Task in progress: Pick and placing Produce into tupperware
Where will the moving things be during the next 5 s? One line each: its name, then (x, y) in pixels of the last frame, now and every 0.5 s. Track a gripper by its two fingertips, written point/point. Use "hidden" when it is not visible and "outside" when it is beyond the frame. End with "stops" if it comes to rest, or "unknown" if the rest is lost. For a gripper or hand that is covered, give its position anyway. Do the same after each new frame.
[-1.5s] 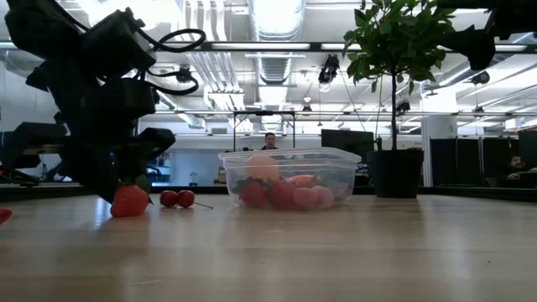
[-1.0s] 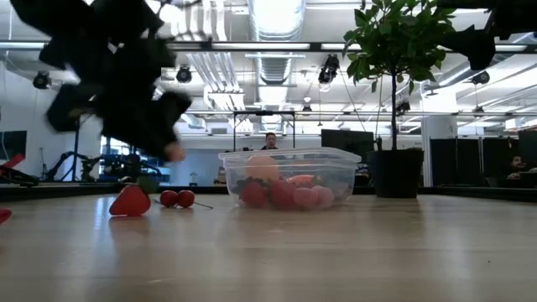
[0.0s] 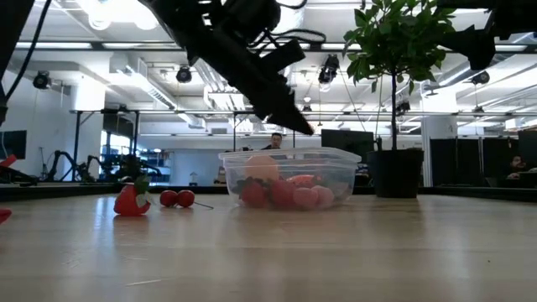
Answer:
red strawberry: (133, 200) (133, 200) (133, 200) (155, 198) (178, 199) (184, 199) (182, 199) (228, 130) hidden hidden hidden
robot's left gripper: (303, 116)/(307, 121) (240, 114)/(231, 112) (144, 126)/(108, 117) (168, 165)/(143, 168) (180, 173)/(161, 174) (196, 188)/(189, 190) (204, 185)/(201, 186) (240, 111)/(237, 113) (279, 142)/(280, 146) (216, 134)/(205, 133) (189, 170)/(165, 175)

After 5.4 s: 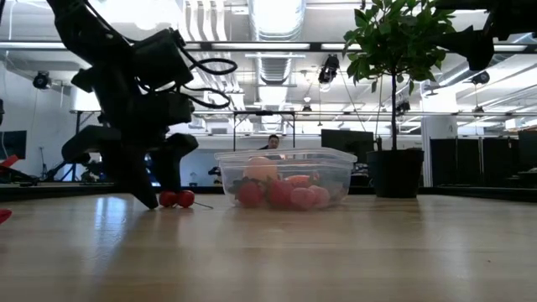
red cherry: (168, 199) (166, 199) hidden hidden hidden hidden (300, 176) stops
red cherry: (185, 199) (185, 199) (185, 199) (183, 199) (184, 199) (184, 199) (185, 199) (189, 178) (216, 147) (248, 159) (236, 186)
robot's left gripper: (184, 192)/(164, 197) (181, 191)/(174, 193) (235, 80)/(234, 80) (284, 115)/(285, 117) (213, 127)/(195, 125) (209, 169)/(191, 170) (203, 190)/(187, 194) (200, 187)/(194, 189) (250, 57)/(248, 55) (269, 101)/(269, 104) (202, 34)/(202, 21)

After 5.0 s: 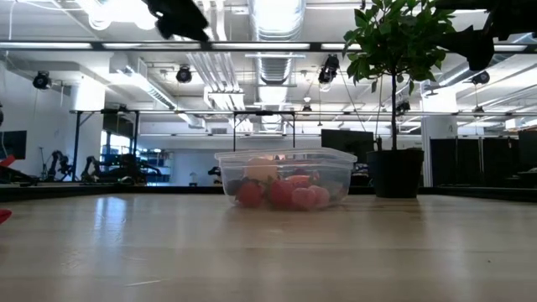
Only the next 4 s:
robot's left gripper: (202, 34)/(202, 21) (148, 42)/(144, 21) (120, 38)/(109, 13) (120, 77)/(113, 55) (124, 122)/(119, 103) (127, 127)/(122, 108) (126, 131)/(122, 113) stops

